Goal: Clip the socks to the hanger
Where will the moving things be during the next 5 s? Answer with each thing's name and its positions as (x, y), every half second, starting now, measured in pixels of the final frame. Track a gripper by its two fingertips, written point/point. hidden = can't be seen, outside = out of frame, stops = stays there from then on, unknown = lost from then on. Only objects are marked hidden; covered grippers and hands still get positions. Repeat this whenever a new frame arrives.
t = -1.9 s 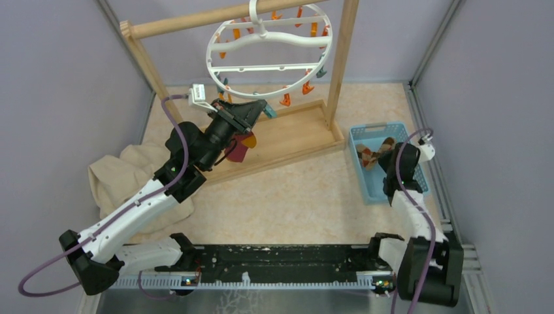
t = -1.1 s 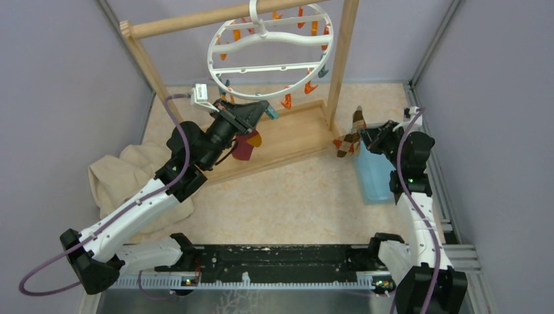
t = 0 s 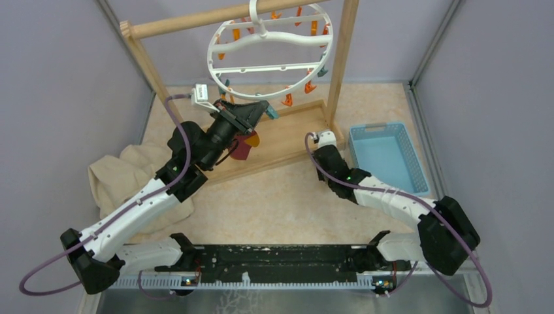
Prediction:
brown argyle sock: hidden (336, 174) (317, 181) (318, 180) (318, 180) (318, 180) (319, 178) (313, 163) (297, 166) (289, 161) (289, 154)
robot's left gripper: (266, 102)/(266, 102) (266, 103)/(266, 103) (265, 103)/(265, 103) (260, 104)/(260, 104) (260, 104)/(260, 104) (260, 104)/(260, 104) (260, 104)/(260, 104) (266, 106)/(266, 106) (269, 107)/(269, 107) (274, 110)/(274, 110) (275, 110)/(275, 110)
robot's right gripper: (320, 166)/(326, 164) (301, 176)/(315, 171) (304, 173)/(317, 172) (307, 169)/(320, 169) (307, 174)/(319, 174) (311, 170)/(314, 170) (315, 162)/(315, 162) (307, 152)/(307, 151) (293, 156)/(293, 155) (285, 139)/(285, 138) (289, 126)/(289, 125)

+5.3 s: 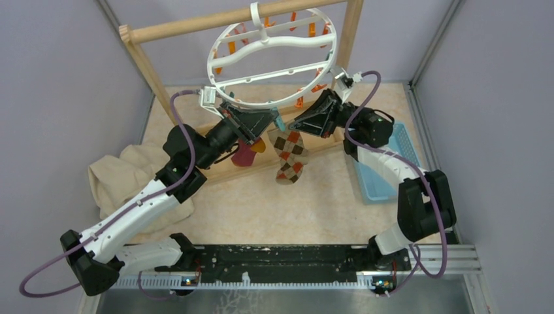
brown argyle sock: (289, 154) (287, 145) (288, 147) (286, 145) (283, 152) (276, 142) (274, 139) (271, 138) (270, 139) (269, 141) (268, 132)
white round clip hanger: (272, 57) (271, 57) (270, 56) (269, 55) (261, 50) (259, 46) stops
maroon and purple sock: (247, 145) (249, 151) (249, 148) (247, 147) (248, 147) (248, 141) (248, 135) (248, 133) (247, 133) stops
robot's left gripper: (277, 112)/(277, 112) (278, 113)/(278, 113) (275, 110)/(276, 110) (273, 109)/(275, 110) (275, 116)/(280, 118) (269, 118)/(281, 123) (230, 123)/(248, 125) (234, 148)/(255, 148) (227, 160)/(249, 156) (214, 172)/(237, 160) (215, 190)/(232, 172)
robot's right gripper: (289, 124)/(289, 123) (288, 119)/(288, 119) (288, 119)/(288, 118) (287, 117)/(287, 117) (286, 114)/(286, 113) (289, 116)/(283, 103) (300, 114)/(299, 106) (309, 117)/(322, 111) (343, 141)/(358, 144) (344, 146)/(355, 149) (341, 145)/(352, 148)

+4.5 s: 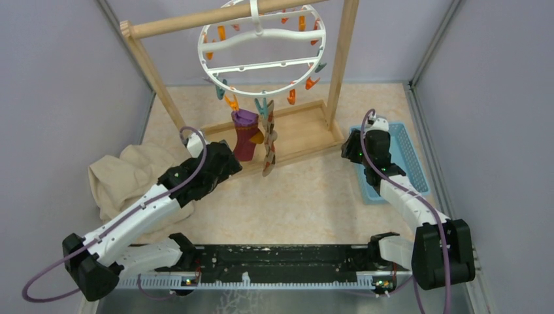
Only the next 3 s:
brown argyle sock: (269, 141) (268, 132) (267, 140) (268, 139) (271, 137) (275, 124) (267, 137)
white round clip hanger: (261, 47) (261, 45) (263, 47) (264, 45) (268, 40) stops
maroon and purple sock: (246, 134) (242, 132) (246, 134) (244, 131) (247, 126) (253, 117) (243, 126)
wooden hanging stand: (248, 91) (248, 91) (248, 91) (253, 87) (261, 79) stops
robot's left gripper: (214, 173)/(236, 161) (216, 190)/(232, 172) (215, 178)/(226, 158) (216, 179)/(227, 159) (215, 160)/(227, 142) (207, 144)/(222, 128) (189, 141)/(209, 129)

